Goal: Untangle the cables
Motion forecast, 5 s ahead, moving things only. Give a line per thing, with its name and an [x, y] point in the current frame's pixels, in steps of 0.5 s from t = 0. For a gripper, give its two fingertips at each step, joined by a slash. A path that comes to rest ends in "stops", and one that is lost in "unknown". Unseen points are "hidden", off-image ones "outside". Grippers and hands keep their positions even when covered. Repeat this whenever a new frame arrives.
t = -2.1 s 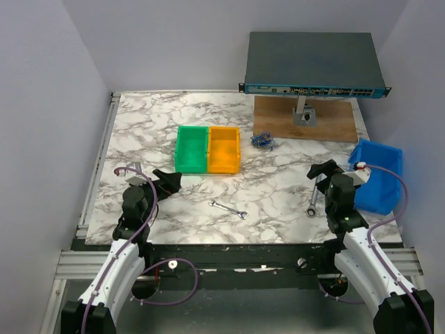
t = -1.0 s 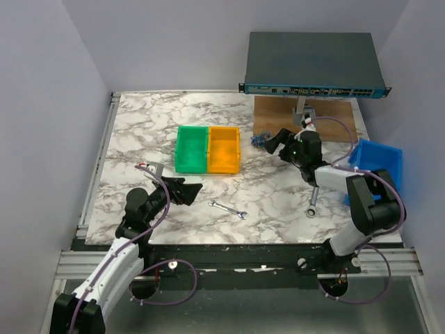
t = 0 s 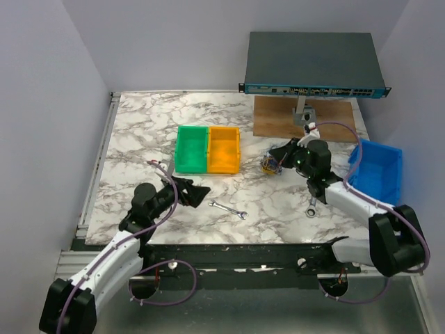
tangled bundle of thin cables: [270, 163] [259, 175] [261, 177] [261, 180] [260, 178] [259, 176] [266, 175] [277, 172] [280, 176] [265, 179] [261, 176]
thin yellow cable: [269, 167] [259, 178] [260, 180] [260, 182] [258, 181] [258, 179] [266, 175] [278, 171] [281, 177] [265, 178] [263, 175]
robot's left gripper: [193, 180]/[209, 187] [224, 172]/[240, 183] [243, 168]/[259, 178] [250, 173]/[263, 182] [257, 177]/[257, 177] [250, 172]/[250, 172] [259, 176]/[259, 176] [234, 164]/[234, 164] [220, 159]/[223, 160] [250, 166]/[259, 177] [260, 179]/[260, 179]
robot's right gripper: [271, 151]/[271, 151] [267, 173]/[283, 178] [268, 178]/[278, 181] [274, 187]/[275, 187] [286, 187]/[287, 187] [287, 176]/[297, 179] [264, 180]/[273, 178] [306, 179]/[307, 180] [296, 178]/[296, 178] [276, 176]/[276, 176] [279, 174]/[282, 175]

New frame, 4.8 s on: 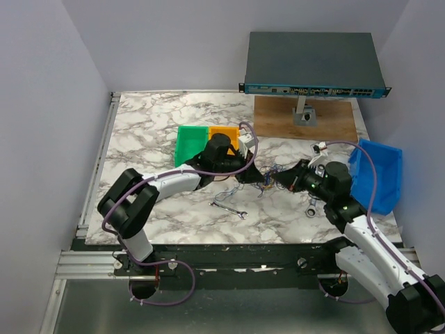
tangled bundle of thin cables: [266, 179] [254, 172] [259, 175] [273, 177] [244, 182] [241, 182] [241, 182] [264, 172] [282, 172] [291, 183] [265, 178]
thin yellow cable: [266, 179] [257, 170] [262, 175] [277, 176] [243, 177] [238, 177] [238, 177] [272, 164] [288, 165] [295, 180] [263, 178]
robot's left gripper: [264, 178]/[264, 178] [251, 172]/[251, 172] [256, 175]/[256, 175] [230, 170]/[230, 170] [222, 159]/[222, 159] [226, 160]/[226, 160] [227, 161]/[227, 161] [224, 160]/[224, 160] [195, 159]/[195, 159] [202, 158]/[216, 162] [234, 161]/[247, 172]
robot's right gripper: [274, 174]/[275, 174] [270, 181]/[285, 184] [271, 179]/[271, 179] [307, 179]/[308, 180] [283, 176]/[299, 184] [264, 173]/[281, 176] [241, 175]/[255, 173] [277, 165]/[278, 165] [324, 168]/[324, 168] [317, 168]/[318, 169] [277, 163]/[278, 163]

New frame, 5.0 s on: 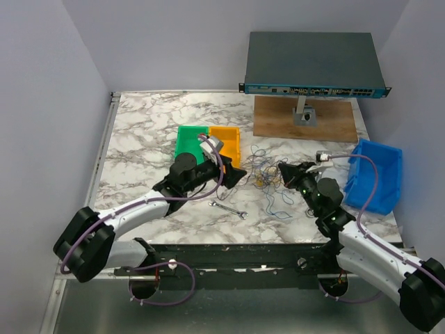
tangled bundle of thin cables: [266, 177] [259, 181] [256, 187] [252, 182] [247, 178] [240, 175] [233, 171] [231, 175] stops
thin yellow cable: [264, 178] [257, 182] [257, 187] [257, 180] [279, 180] [310, 184] [332, 184] [304, 176] [292, 175] [290, 172] [294, 170]
robot's left gripper: [233, 160]/[246, 171] [246, 166]/[257, 177] [260, 178]/[260, 178] [250, 174]/[250, 174] [251, 174]/[251, 174] [220, 160]/[220, 160] [191, 159]/[191, 159] [223, 163]/[223, 163] stops
robot's right gripper: [280, 163]/[280, 163] [262, 165]/[263, 165] [257, 164]/[265, 161] [271, 168]/[286, 168] [256, 185]/[257, 184] [313, 179]/[314, 180] [342, 192]/[342, 192] [275, 172]/[293, 174] [279, 163]/[300, 168] [282, 158]/[304, 165] [292, 167]/[293, 167]

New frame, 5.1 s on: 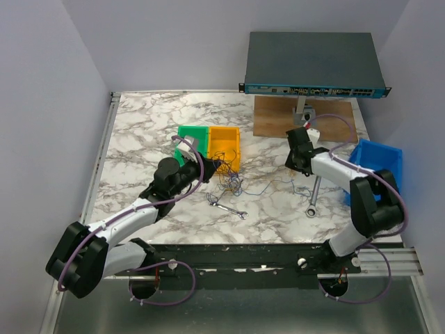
tangled bundle of thin cables: [230, 176] [233, 176] [241, 178] [240, 188] [228, 195] [232, 193] stops
thin yellow cable: [296, 170] [324, 139] [334, 133] [312, 124] [300, 121] [301, 123] [326, 130] [320, 132] [315, 132] [313, 129] [324, 136]
robot's left gripper: [220, 162]/[220, 162] [218, 162]/[218, 162] [221, 160]/[221, 160] [243, 167]/[257, 182] [254, 167]/[265, 186] [274, 178]/[274, 178] [263, 171]/[264, 172] [259, 172]/[265, 179] [264, 170]/[271, 182] [283, 174]/[283, 174] [245, 166]/[245, 166]
robot's right gripper: [293, 164]/[293, 164] [343, 108]/[344, 109] [374, 107]/[375, 108] [316, 104]/[317, 105] [298, 105]/[299, 105] [298, 106]/[298, 106] [336, 116]/[337, 117] [330, 121]/[331, 121] [318, 116]/[319, 117] [314, 113]/[315, 113] [345, 129]/[345, 130]

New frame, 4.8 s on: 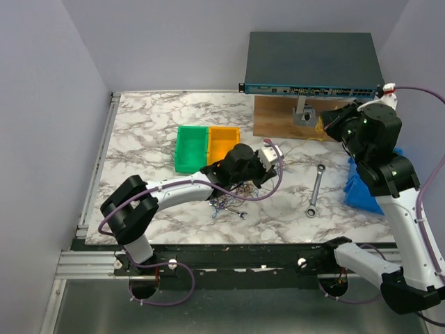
thin yellow cable: [318, 129] [332, 144] [341, 151] [351, 156] [360, 155] [362, 149] [363, 159] [365, 173] [367, 187] stops
robot's left gripper: [276, 173]/[276, 173] [221, 163]/[221, 163] [240, 173]/[240, 173] [253, 182]/[253, 182] [257, 184]/[257, 184] [258, 186]/[258, 186] [259, 185]/[259, 185] [260, 185]/[260, 185] [260, 185]/[260, 185] [259, 184]/[259, 184] [246, 173]/[246, 173]
robot's right gripper: [325, 113]/[325, 113] [367, 143]/[368, 144] [355, 137]/[355, 138] [398, 136]/[399, 137] [401, 164]/[401, 165] [403, 151]/[403, 151] [429, 136]/[429, 136] [425, 146]/[428, 164] [397, 134]/[409, 157] [327, 135]/[343, 147] [269, 154]/[283, 154]

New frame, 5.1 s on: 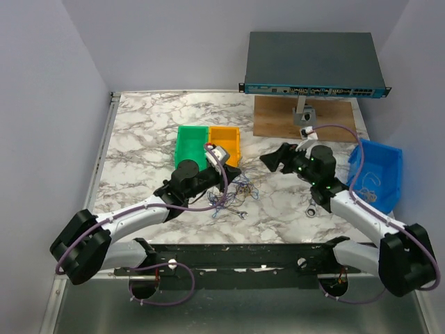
robot's left gripper: [241, 171]/[241, 171] [229, 163]/[229, 163] [228, 163]/[228, 163] [232, 166]/[232, 166] [239, 167]/[242, 171] [244, 172]/[249, 181] [251, 176]/[251, 176] [247, 174]/[247, 174] [247, 174]/[247, 174] [247, 124]/[247, 124] [244, 103]/[244, 103]
robot's right gripper: [261, 157]/[274, 156] [245, 174]/[256, 168] [235, 181]/[239, 177] [245, 171]/[245, 171] [251, 167]/[252, 167] [248, 158]/[248, 158] [240, 165]/[245, 160] [240, 188]/[249, 178] [229, 190]/[237, 181] [235, 178]/[240, 175] [243, 174]/[252, 172]

